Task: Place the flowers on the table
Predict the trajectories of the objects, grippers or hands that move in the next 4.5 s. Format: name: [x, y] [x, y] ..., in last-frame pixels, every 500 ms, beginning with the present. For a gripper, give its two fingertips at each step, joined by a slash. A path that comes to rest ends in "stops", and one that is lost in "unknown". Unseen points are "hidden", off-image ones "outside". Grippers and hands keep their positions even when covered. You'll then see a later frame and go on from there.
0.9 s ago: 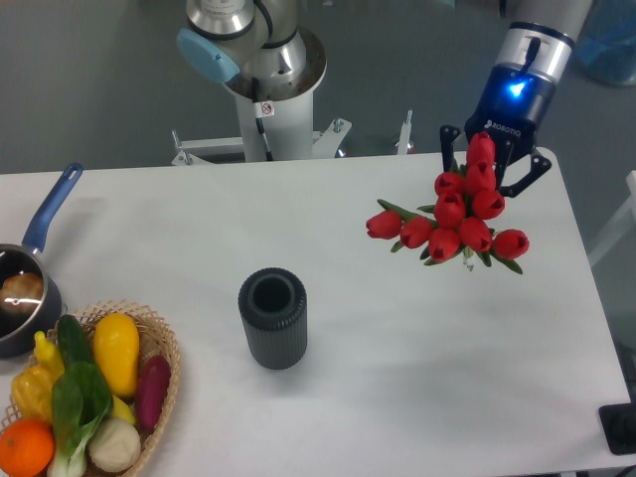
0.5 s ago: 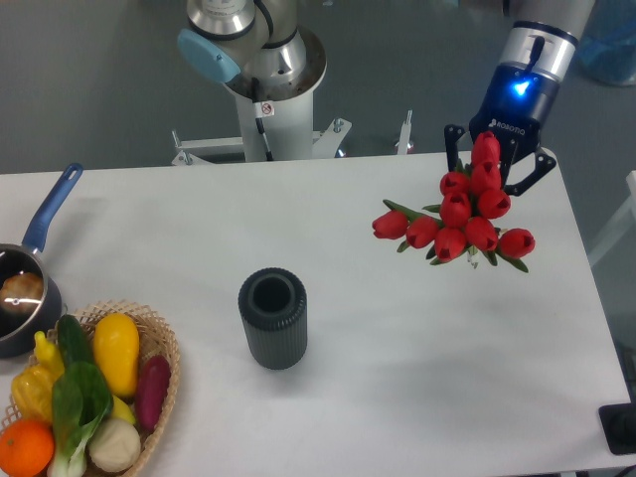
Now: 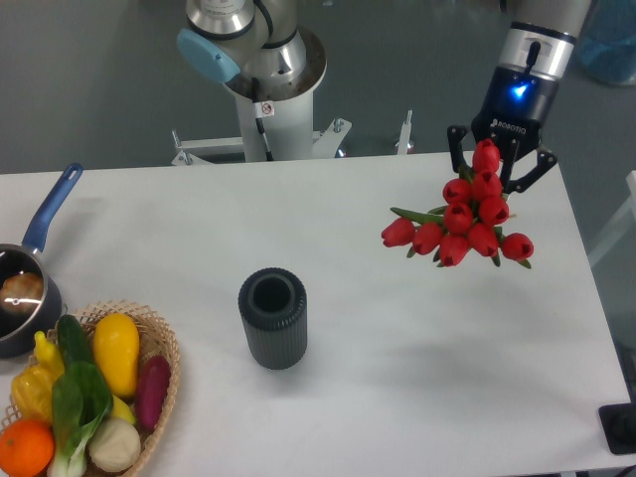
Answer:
red tulip bouquet: [470, 216] [470, 212] [442, 230] [404, 253] [392, 255] [385, 257] [377, 272] [372, 282] stops
gripper: [490, 216]/[465, 208] [494, 201]/[470, 194] [485, 201]/[463, 194] [436, 240]/[417, 228] [422, 245]/[405, 232] [415, 242]/[399, 229] [399, 256]/[382, 240] [393, 260]/[377, 244] [419, 256]/[378, 222] [433, 254]/[383, 224]

